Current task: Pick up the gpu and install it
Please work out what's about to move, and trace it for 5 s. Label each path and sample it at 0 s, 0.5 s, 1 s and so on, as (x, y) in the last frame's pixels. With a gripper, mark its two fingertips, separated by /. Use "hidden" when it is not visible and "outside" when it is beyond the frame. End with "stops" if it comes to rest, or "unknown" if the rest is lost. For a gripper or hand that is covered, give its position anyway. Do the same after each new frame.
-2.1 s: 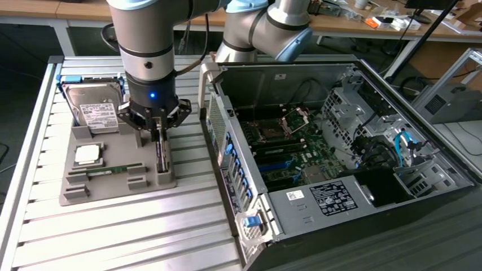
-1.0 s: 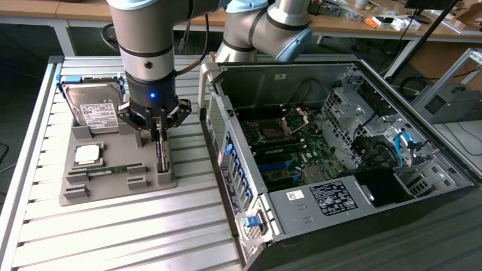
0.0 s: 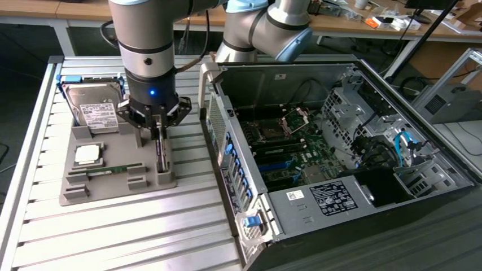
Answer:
graphics card: (160, 145) (160, 143) (160, 141) (160, 139) (159, 136) (159, 132) (159, 130) (159, 128) (158, 126) (158, 124) (158, 122)
gripper: (163, 134)/(155, 135) (163, 132)/(154, 133) (163, 130)/(154, 131) (163, 128)/(154, 129) (162, 126)/(154, 126) (162, 122)/(153, 123) (162, 120)/(153, 121) (162, 118)/(153, 118) (162, 116)/(153, 116) (162, 113)/(152, 114) (161, 111)/(152, 112)

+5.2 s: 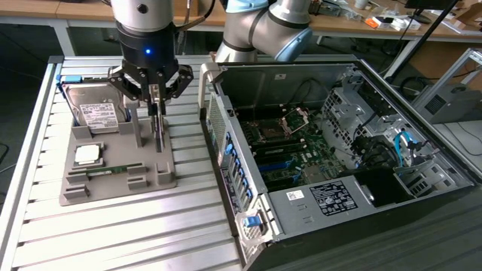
graphics card: (158, 121) (158, 119) (158, 116) (157, 114) (157, 111) (157, 108) (157, 106) (157, 103) (157, 101) (157, 98) (156, 96)
gripper: (161, 110)/(152, 111) (161, 108)/(152, 108) (161, 105)/(151, 106) (161, 103)/(151, 103) (161, 100)/(151, 101) (160, 97)/(151, 97) (160, 94)/(150, 95) (160, 92)/(150, 92) (160, 89)/(150, 89) (160, 86)/(149, 87) (160, 84)/(149, 84)

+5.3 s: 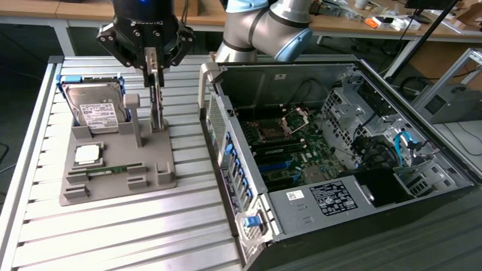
graphics card: (156, 94) (156, 93) (156, 91) (156, 91) (156, 90) (156, 87) (156, 84) (156, 81) (155, 77) stops
gripper: (159, 82)/(149, 82) (159, 79)/(149, 80) (159, 78)/(149, 78) (159, 79)/(149, 80) (160, 78)/(149, 78) (160, 76)/(149, 76) (160, 72)/(149, 72) (159, 66)/(148, 66) stops

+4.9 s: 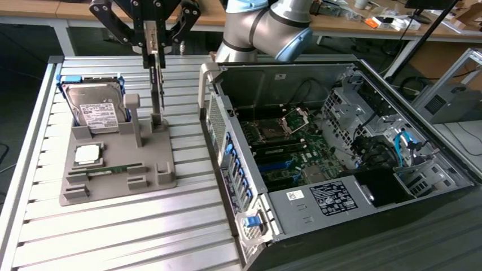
graphics card: (156, 77) (159, 77) (160, 77) (161, 77) (163, 77) (167, 77) (171, 77) (175, 77) (178, 77) (181, 77) (187, 77)
gripper: (161, 63)/(149, 63) (163, 63)/(152, 64) (164, 64)/(152, 64) (165, 64)/(153, 64) (166, 64)/(155, 64) (171, 64)/(160, 64) (174, 64)/(163, 64) (179, 64)/(168, 64) (182, 64)/(170, 64) (183, 64)/(172, 64) (188, 64)/(178, 64)

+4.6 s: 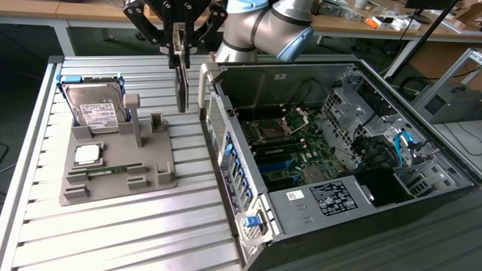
graphics card: (182, 77) (188, 77) (193, 77) (196, 76) (198, 76) (201, 76) (203, 76) (206, 76) (210, 76) (215, 76) (218, 76)
gripper: (184, 64)/(173, 64) (190, 64)/(179, 64) (194, 63)/(184, 64) (198, 63)/(187, 64) (200, 63)/(189, 64) (202, 63)/(192, 63) (205, 63)/(194, 63) (208, 63)/(198, 63) (211, 63)/(201, 63) (216, 63)/(206, 63) (220, 63)/(210, 63)

